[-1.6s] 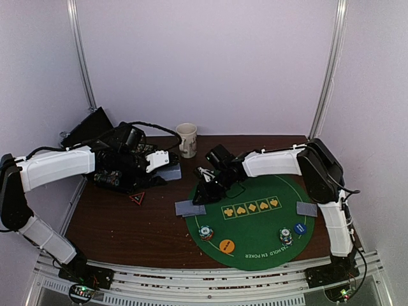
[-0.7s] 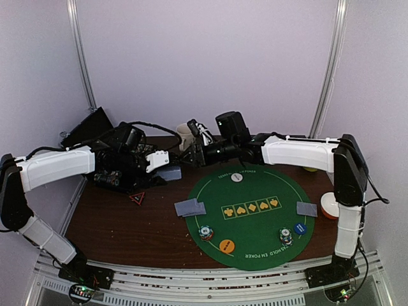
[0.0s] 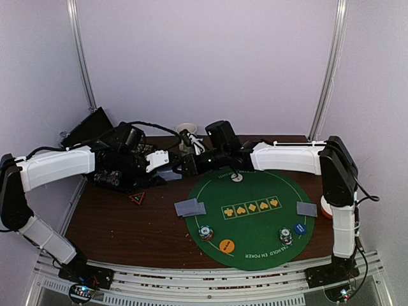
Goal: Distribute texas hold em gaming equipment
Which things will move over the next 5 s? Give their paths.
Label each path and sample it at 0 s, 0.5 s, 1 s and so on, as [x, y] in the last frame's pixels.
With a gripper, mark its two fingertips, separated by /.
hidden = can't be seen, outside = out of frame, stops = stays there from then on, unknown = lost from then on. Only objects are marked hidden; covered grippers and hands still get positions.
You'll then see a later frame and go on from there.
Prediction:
blue-backed playing card: [169, 171] [174, 169] [182, 163] [222, 166] [282, 191] [291, 199] [300, 208] stops
robot's right gripper: [175, 169]/[179, 168] [181, 166]/[183, 166] [187, 166]/[187, 166] [228, 141]/[228, 141] [297, 198]/[297, 198] [305, 205]/[305, 205] [306, 204]/[307, 204] [307, 203]/[309, 204] [307, 196]/[315, 196] [256, 169]/[265, 168] [185, 162]/[193, 161]

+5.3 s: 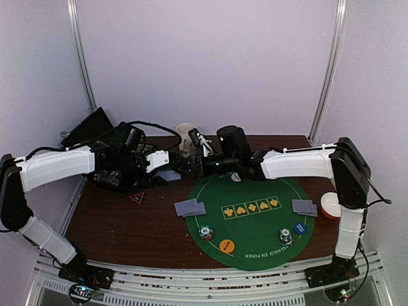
king of diamonds card: [166, 171] [168, 171] [171, 171] [175, 170] [182, 164] [213, 145] hidden hidden hidden hidden hidden
robot's right gripper: [175, 169]/[184, 167] [175, 170]/[181, 169] [179, 170]/[184, 169] [184, 168]/[184, 168] [191, 162]/[191, 162] [223, 144]/[223, 144] [225, 184]/[225, 184] [223, 210]/[223, 210] [221, 217]/[221, 217] stops

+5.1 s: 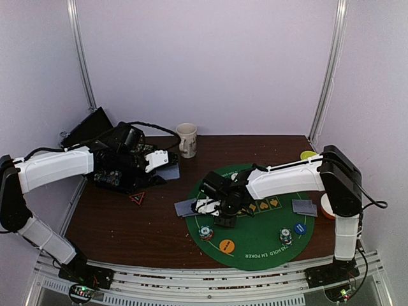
three of diamonds card: [166, 170] [166, 170] [165, 170] [165, 169] [165, 169] [166, 169] [170, 169] [175, 167] [181, 163] hidden hidden
robot's right gripper: [221, 220]/[221, 220] [220, 220]/[220, 220] [218, 224]/[220, 216] [192, 174]/[204, 164] [174, 171]/[185, 167] [171, 166]/[180, 164] [176, 166]/[179, 165] [183, 165]/[183, 164] [196, 152]/[196, 152] [243, 159]/[243, 159] [242, 197]/[242, 197]

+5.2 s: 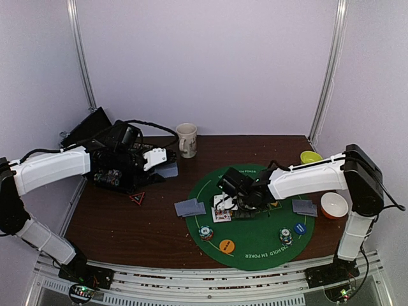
ten of diamonds card: [164, 169] [164, 169] [164, 169] [164, 169] [164, 170] [164, 170] [164, 170] [164, 170] [164, 169] [169, 167] [185, 154]
robot's right gripper: [240, 204]/[240, 203] [239, 213]/[239, 213] [238, 214]/[238, 214] [237, 216]/[237, 215] [237, 217]/[237, 215] [236, 226]/[236, 214] [208, 165]/[223, 156] [173, 162]/[186, 160] [170, 165]/[177, 163] [176, 161]/[180, 160] [184, 161]/[184, 160]

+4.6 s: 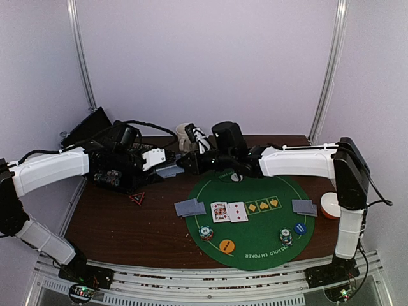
ten of diamonds card: [171, 166] [191, 148] [240, 157] hidden hidden hidden hidden hidden [254, 209] stops
robot's right gripper: [179, 162]/[180, 162] [191, 151]/[191, 151] [245, 154]/[245, 154] [254, 194]/[254, 194] [256, 209]/[255, 209] [255, 214]/[255, 214] [256, 216]/[256, 216] [256, 220]/[254, 213] [225, 182]/[232, 165] [181, 160]/[193, 156] [166, 166]/[177, 162]

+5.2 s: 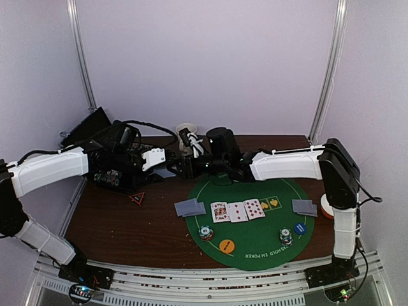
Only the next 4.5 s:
blue-backed playing card: [163, 168] [166, 168] [167, 168] [170, 168] [170, 168] [172, 165] [177, 159] [202, 164] [259, 181] [268, 195]
robot's right gripper: [169, 168]/[177, 165] [173, 164]/[179, 162] [175, 167]/[176, 167] [180, 165]/[180, 165] [178, 165]/[179, 164] [180, 166]/[180, 166] [186, 157]/[186, 157] [206, 149]/[206, 149] [270, 179]/[270, 179] [277, 203]/[277, 203]

